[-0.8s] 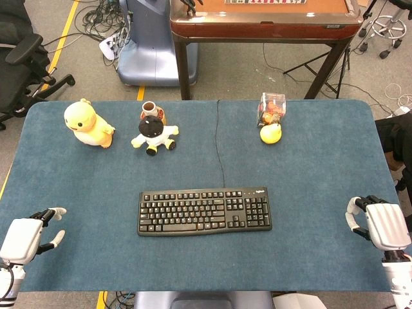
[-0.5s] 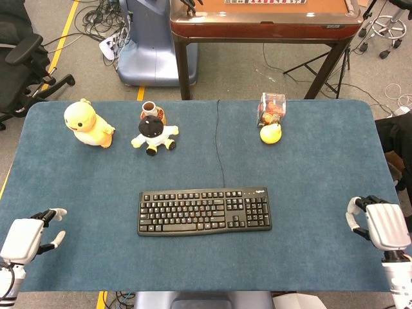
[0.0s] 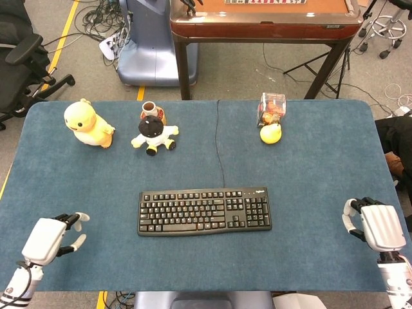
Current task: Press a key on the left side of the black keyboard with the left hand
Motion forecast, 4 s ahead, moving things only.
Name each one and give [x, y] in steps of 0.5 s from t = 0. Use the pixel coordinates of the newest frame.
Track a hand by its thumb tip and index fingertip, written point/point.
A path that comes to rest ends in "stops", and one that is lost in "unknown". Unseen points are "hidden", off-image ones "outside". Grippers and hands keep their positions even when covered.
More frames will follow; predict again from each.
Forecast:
left robot hand: [84, 236]/[88, 218] [118, 233]/[133, 211] [128, 232]/[145, 211] [136, 233]/[154, 212] [143, 237]/[161, 217] [144, 240]/[162, 221] [143, 240]/[161, 223] [144, 240]/[162, 223] [141, 239]/[159, 221]

